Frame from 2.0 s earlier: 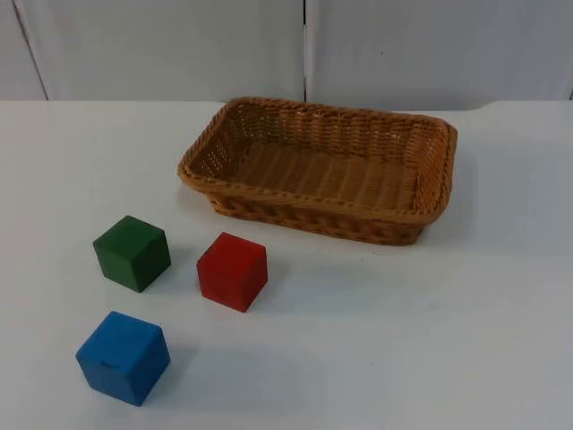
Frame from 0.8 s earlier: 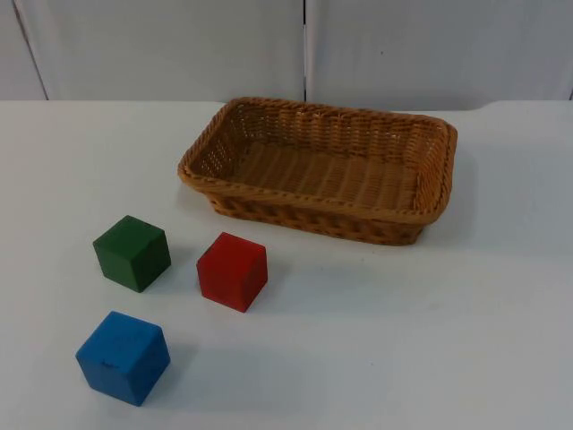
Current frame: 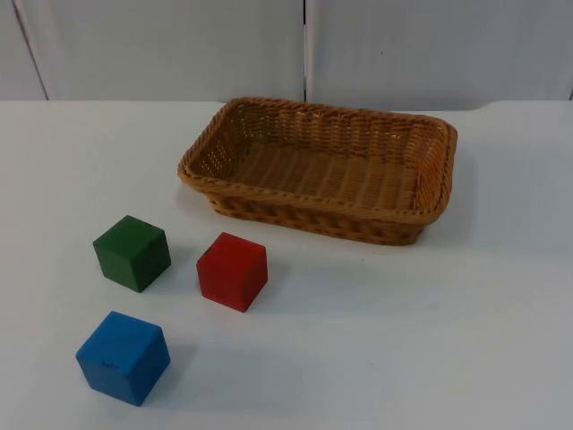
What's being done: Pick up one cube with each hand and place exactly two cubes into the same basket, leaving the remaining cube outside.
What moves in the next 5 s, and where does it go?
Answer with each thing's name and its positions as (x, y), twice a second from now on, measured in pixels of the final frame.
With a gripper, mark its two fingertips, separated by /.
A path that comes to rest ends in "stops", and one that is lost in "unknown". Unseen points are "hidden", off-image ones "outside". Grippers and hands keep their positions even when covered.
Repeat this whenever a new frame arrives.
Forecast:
robot's right gripper: outside outside outside outside outside outside outside outside outside (304, 53)/(361, 11) (253, 108)/(301, 55)

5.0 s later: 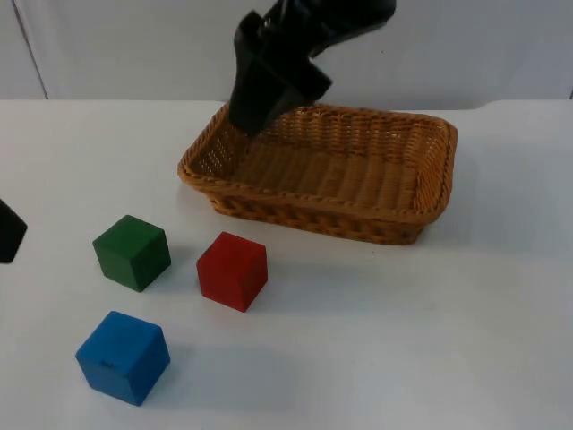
blue cube: (124, 357) (124, 357) (124, 357) (124, 357) (124, 357) (124, 357) (121, 357) (114, 355) (106, 302) (94, 225) (90, 178)
red cube: (232, 271) (232, 271) (232, 271) (232, 271) (232, 271) (232, 271) (234, 267) (223, 219) (214, 98) (226, 26) (246, 18)
robot's left gripper: outside outside/(66, 276) (23, 284)/(106, 313) (39, 297)/(119, 325) (78, 328)/(153, 359) (82, 350)/(155, 381) (85, 356)/(153, 385) (99, 362)/(139, 379) (94, 332)/(136, 347) (69, 212)/(118, 224) (58, 178)/(110, 188)
robot's right gripper: (253, 108)/(301, 55) (253, 191)/(292, 135) (233, 232)/(274, 179) (214, 270)/(255, 216) (216, 290)/(255, 236) (216, 305)/(256, 253) (224, 290)/(246, 261) (213, 244)/(237, 216) (202, 133)/(229, 104) (212, 28)/outside (226, 31)/(260, 7)

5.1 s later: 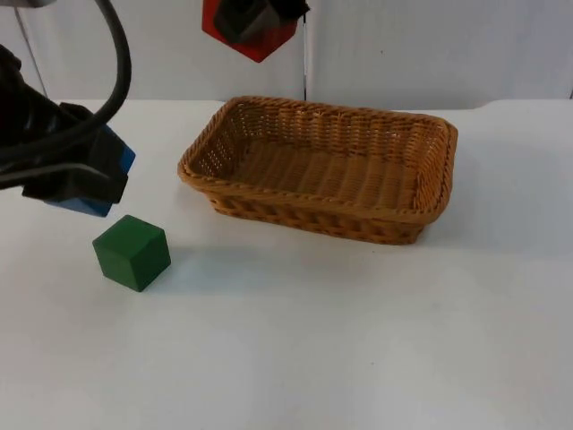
blue cube: (90, 168) (97, 111) (143, 49) (192, 61) (217, 86) (236, 113) (254, 145) (262, 162) (264, 166) stops
red cube: (250, 16) (326, 4) (399, 1) (393, 49) (381, 101) (378, 132) (377, 161) (377, 173) stops
robot's left gripper: (58, 178)/(110, 188) (69, 124)/(121, 132) (132, 60)/(179, 64) (184, 63)/(226, 68) (200, 94)/(238, 100) (226, 116)/(260, 123) (245, 157)/(278, 165) (254, 165)/(286, 175) (251, 173)/(289, 184) (248, 167)/(294, 180) (249, 106)/(297, 118)
robot's right gripper: (233, 29)/(267, 6) (309, 8)/outside outside (373, 70)/(403, 56) (360, 116)/(388, 101) (364, 150)/(391, 137) (363, 184)/(389, 171) (363, 189)/(390, 176) (363, 189)/(389, 176) (360, 190)/(392, 174) (368, 106)/(404, 89)

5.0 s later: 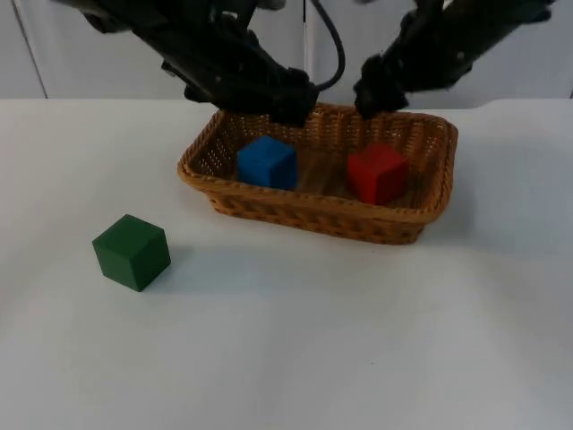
robot's left gripper: (249, 106)/(297, 118) (244, 49)/(297, 60) outside/(292, 3) outside outside outside outside/(80, 1) outside outside outside outside
robot's right gripper: (368, 106)/(404, 89) (387, 31)/(427, 14) outside outside outside outside outside outside outside outside outside

